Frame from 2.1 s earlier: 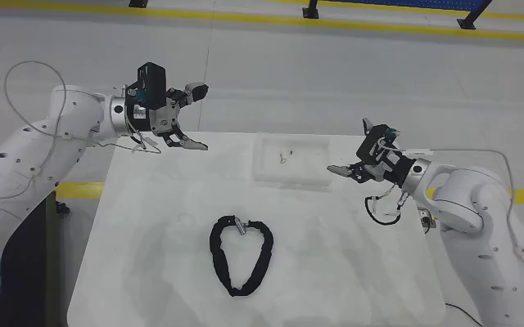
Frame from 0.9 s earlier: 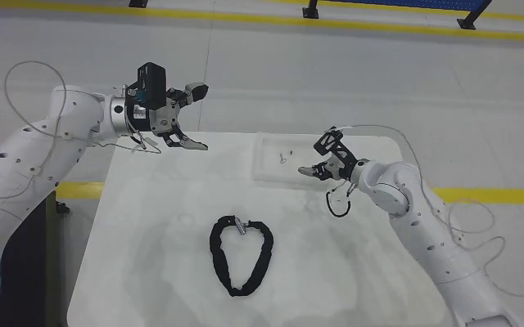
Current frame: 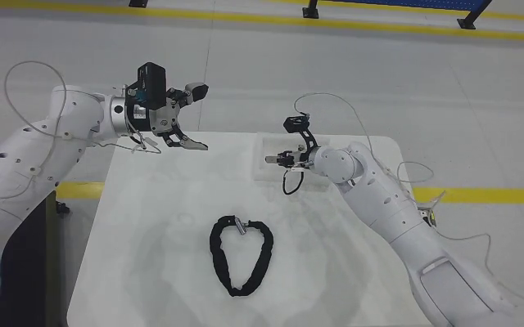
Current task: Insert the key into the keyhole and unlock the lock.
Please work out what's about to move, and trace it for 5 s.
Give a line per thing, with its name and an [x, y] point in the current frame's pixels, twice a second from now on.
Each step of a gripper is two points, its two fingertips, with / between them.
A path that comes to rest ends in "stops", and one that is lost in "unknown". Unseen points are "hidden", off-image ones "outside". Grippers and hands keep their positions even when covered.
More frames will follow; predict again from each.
right gripper: [265, 159]/[300, 147] [264, 159]/[299, 147] [261, 157]/[296, 148] [262, 157]/[292, 150] [268, 159]/[290, 154] [271, 160]/[286, 156] [272, 159]/[282, 156] [273, 159]/[278, 157] [270, 157]/[274, 155] [267, 156]/[270, 153] [264, 155]/[267, 151]

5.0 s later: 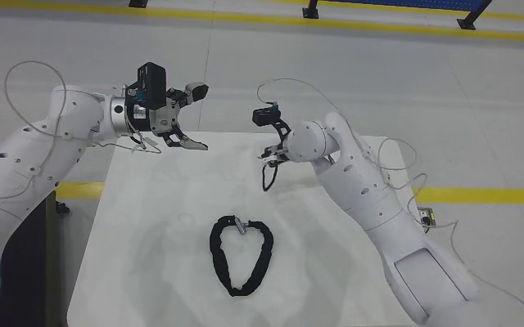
small key with ring: [263, 156] [290, 169] [317, 182] [327, 187] stops
left gripper: [207, 87]/[207, 148] [207, 87]/[207, 148] [207, 87]/[207, 148] [213, 98]/[213, 156] [228, 134]/[225, 187] [239, 172]/[232, 220] [244, 184]/[232, 231] [247, 192]/[231, 237] [249, 201]/[230, 243] [253, 207]/[237, 240] [258, 213]/[250, 231]
right gripper: [264, 155]/[267, 151] [292, 169]/[295, 166] [320, 184]/[322, 181] [332, 190]/[333, 186] stops

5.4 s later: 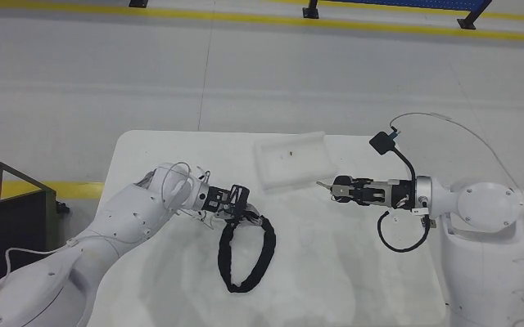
black chain lock: [246, 250] [252, 242] [265, 240] [270, 237] [277, 235] [283, 234] stops
small key with ring: [327, 187] [307, 218] [314, 232] [311, 241] [318, 240] [328, 234] [329, 232] [330, 231] stops
left gripper: [261, 217]/[260, 223] [271, 216]/[269, 222] [289, 219]/[286, 226] [293, 219]/[289, 225] [302, 219]/[299, 226] [313, 220]/[309, 227] [317, 220]/[314, 227] stops
right gripper: [332, 190]/[333, 186] [309, 220]/[312, 216] [317, 235]/[319, 229] [314, 243]/[316, 238] [321, 242]/[324, 237] [331, 237]/[333, 231] [332, 234]/[335, 228] [333, 233]/[336, 227] [334, 232]/[337, 226] stops

